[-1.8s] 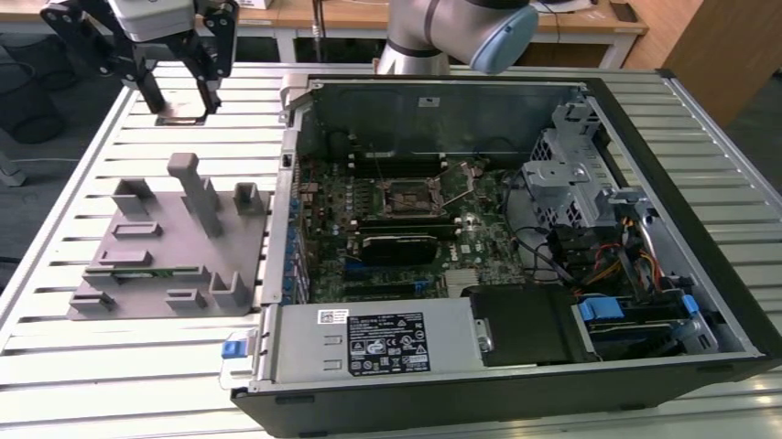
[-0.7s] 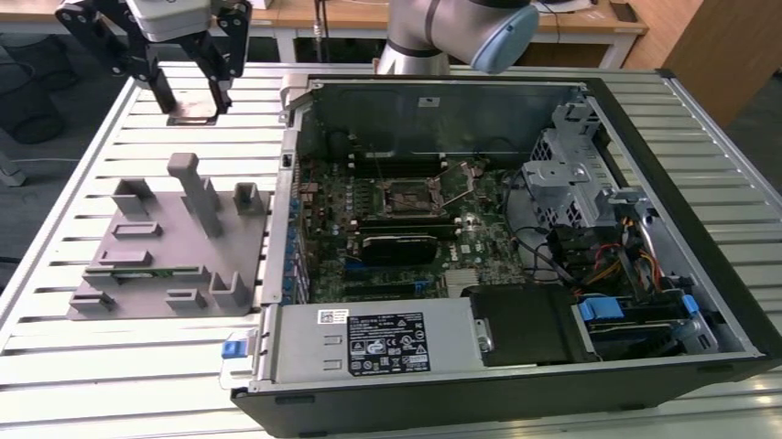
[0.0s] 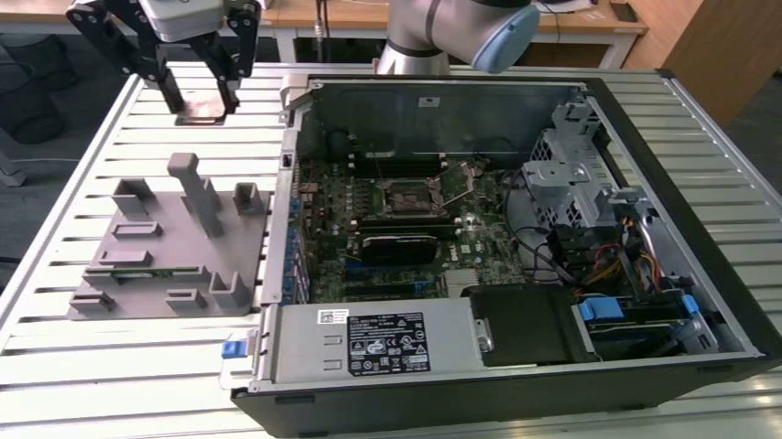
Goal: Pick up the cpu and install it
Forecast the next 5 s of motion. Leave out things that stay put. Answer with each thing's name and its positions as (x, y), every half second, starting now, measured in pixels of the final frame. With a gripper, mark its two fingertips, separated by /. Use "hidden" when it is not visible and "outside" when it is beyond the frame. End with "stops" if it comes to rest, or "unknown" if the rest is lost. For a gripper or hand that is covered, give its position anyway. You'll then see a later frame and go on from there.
square silver CPU: (202, 107) (209, 107) (218, 107) (226, 107) (234, 107) (242, 107) (250, 107) (259, 107) (268, 107) (278, 106) (288, 105)
gripper: (232, 114)/(186, 113) (240, 114)/(194, 113) (249, 114)/(202, 113) (256, 114)/(210, 113) (264, 114)/(218, 113) (271, 114)/(225, 113) (279, 114)/(234, 113) (287, 114)/(242, 113) (296, 114)/(250, 113) (306, 113)/(261, 112) (317, 112)/(273, 111)

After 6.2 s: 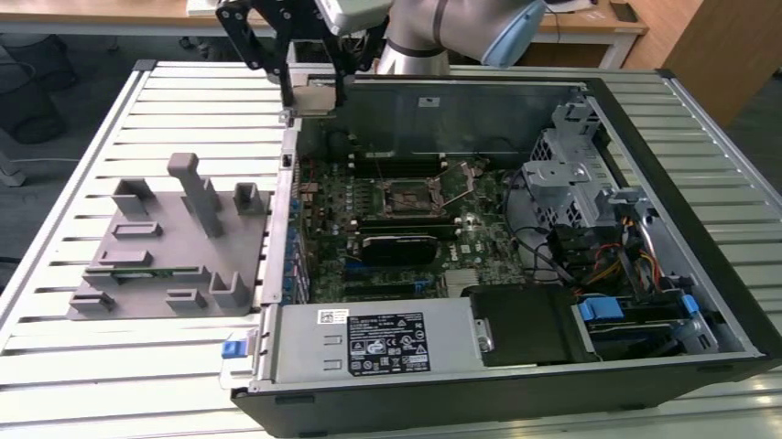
square silver CPU: (313, 101) (328, 98) (343, 95) (360, 93) (377, 91) (390, 87) (395, 85) stops
gripper: (338, 108)/(294, 107) (348, 105)/(305, 105) (364, 102)/(322, 101) (382, 100)/(341, 99) (399, 98)/(358, 97) (409, 94)/(370, 93) (416, 91)/(377, 90) stops

